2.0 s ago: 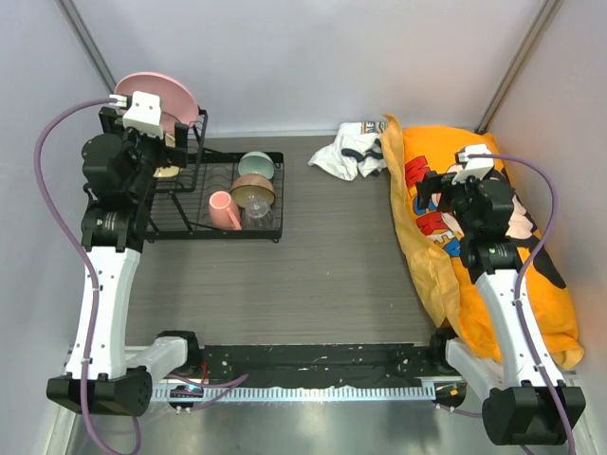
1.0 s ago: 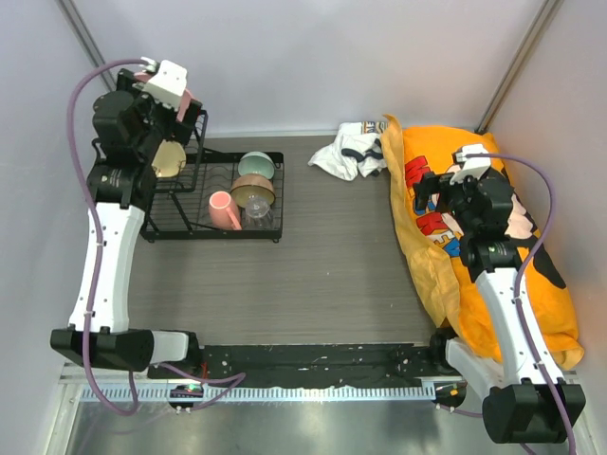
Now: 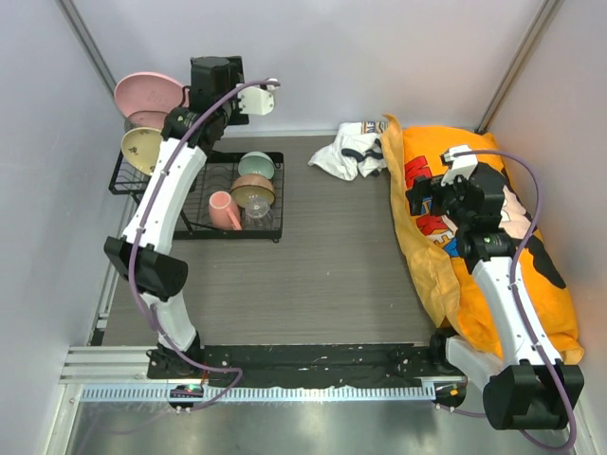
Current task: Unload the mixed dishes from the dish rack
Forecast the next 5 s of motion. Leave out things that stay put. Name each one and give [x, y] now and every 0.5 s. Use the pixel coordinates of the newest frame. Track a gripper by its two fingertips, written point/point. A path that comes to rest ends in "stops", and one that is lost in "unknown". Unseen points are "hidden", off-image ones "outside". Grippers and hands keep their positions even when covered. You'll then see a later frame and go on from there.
pink plate: [156, 102] [156, 102] [156, 102] [156, 102] [156, 101] [153, 101] [147, 92] [145, 76] [166, 63] [221, 86] [290, 143]
robot's left gripper: [203, 63]/[210, 103] [181, 68]/[182, 108] [175, 67]/[173, 105] [177, 71]/[174, 98] [175, 75]/[173, 90] [172, 76]/[170, 87] [165, 70]/[164, 78] [157, 56]/[157, 57] [158, 39]/[159, 42] [197, 73]/[199, 75] [259, 135]/[261, 136]

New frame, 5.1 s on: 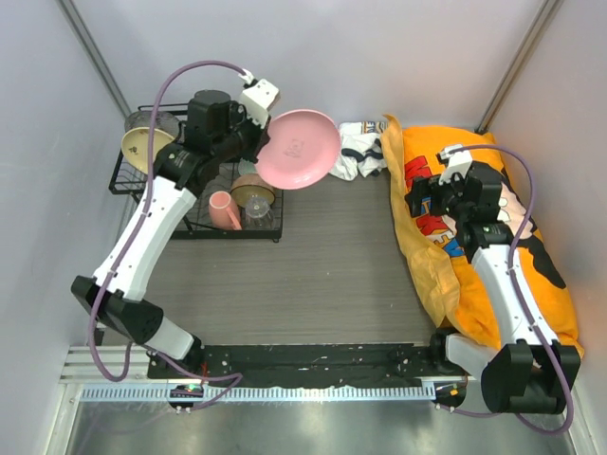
pink plate: [297, 149] [331, 166] [345, 178] [346, 186] [348, 198] [349, 207] [348, 211] [344, 213] stops
robot's left gripper: [267, 136]/[269, 137] [305, 161]/[306, 162] [320, 170]/[321, 170] [321, 179]/[323, 179] [323, 195]/[324, 195] [324, 205]/[325, 205] [322, 208]/[325, 208] [315, 213]/[321, 213] [306, 206]/[324, 208] [293, 164]/[320, 175] [231, 106]/[264, 133]

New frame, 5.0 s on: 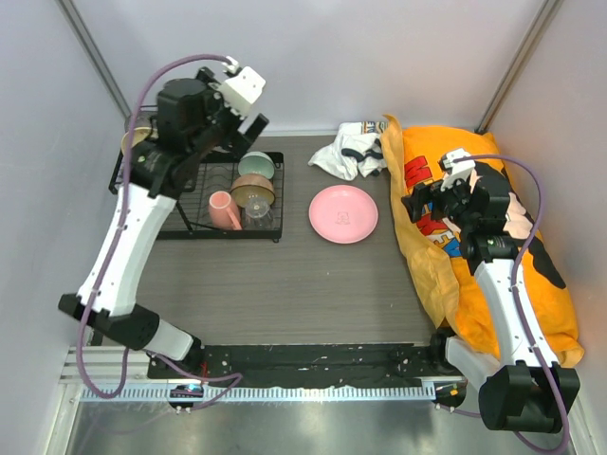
cream patterned plate: [154, 152] [154, 152] [154, 152] [154, 152] [154, 152] [153, 150] [151, 147] [152, 142] hidden hidden [259, 127]
robot's left gripper: [216, 99]/[251, 129] [144, 101]/[174, 139] [152, 109]/[164, 151] [158, 113]/[161, 152] [160, 114]/[160, 145] [157, 123]/[154, 141] [151, 134]/[150, 136] [149, 128]/[148, 130] [146, 107]/[146, 110] [164, 109]/[166, 112] [241, 121]/[243, 123]

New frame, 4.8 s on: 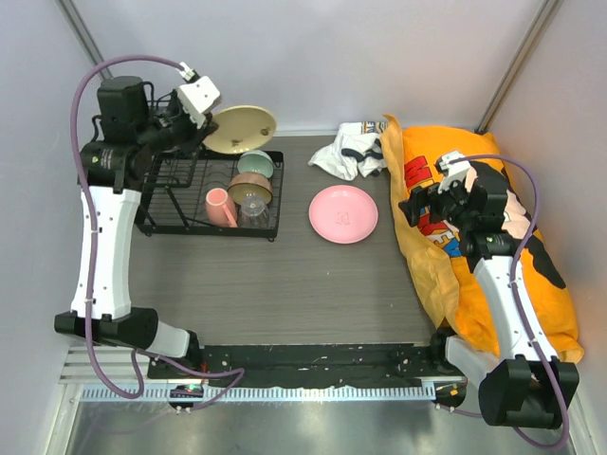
cream patterned plate: [238, 130] [296, 129] [320, 157] [344, 185] [345, 197] [344, 207] [345, 211] [344, 213] [341, 214] stops
robot's left gripper: [217, 123]/[219, 125] [284, 132]/[286, 133] [312, 161]/[313, 160] [327, 186]/[329, 186] [329, 199]/[330, 199] [329, 208]/[330, 208] [329, 213]/[331, 212] [324, 214]/[331, 213] [319, 210]/[335, 211] [313, 202]/[331, 205] [298, 161]/[317, 172]

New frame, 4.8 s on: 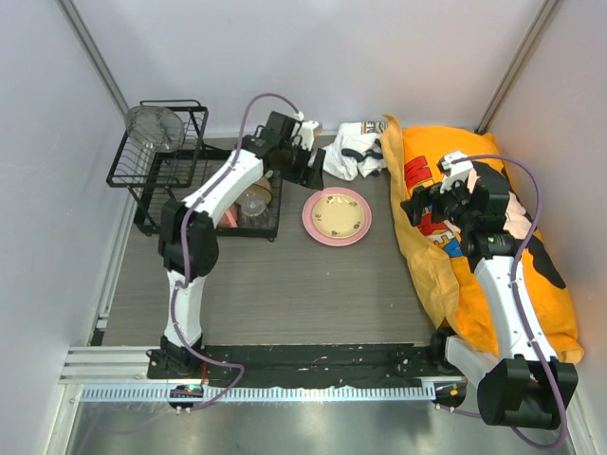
clear glass plate: [156, 128] [156, 128] [156, 128] [156, 128] [156, 128] [156, 127] [157, 124] [154, 109] hidden hidden [276, 141]
robot's left gripper: [304, 181]/[323, 187] [240, 99]/[263, 125] [177, 91]/[192, 124] [183, 97]/[183, 129] [181, 100]/[174, 129] [175, 101]/[170, 119] [173, 106]/[171, 111] [169, 93]/[168, 97] [160, 77]/[160, 80] [196, 91]/[197, 95] [263, 131]/[265, 133]

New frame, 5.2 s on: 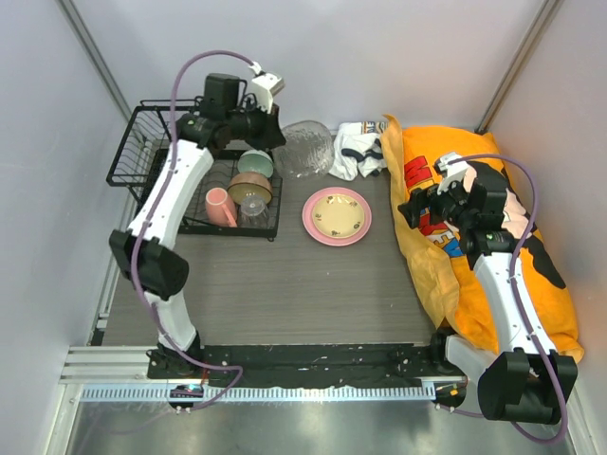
clear glass plate: [303, 150] [329, 176] [341, 195] [337, 210] stops
robot's left gripper: [284, 140]/[286, 141] [316, 175]/[317, 175] [323, 187]/[325, 187] [318, 203]/[319, 203] [316, 203]/[321, 203] [312, 203]/[323, 205] [308, 190]/[322, 194] [289, 168]/[305, 178] [240, 176]/[260, 192] [232, 199]/[252, 214] [241, 195]/[262, 215]

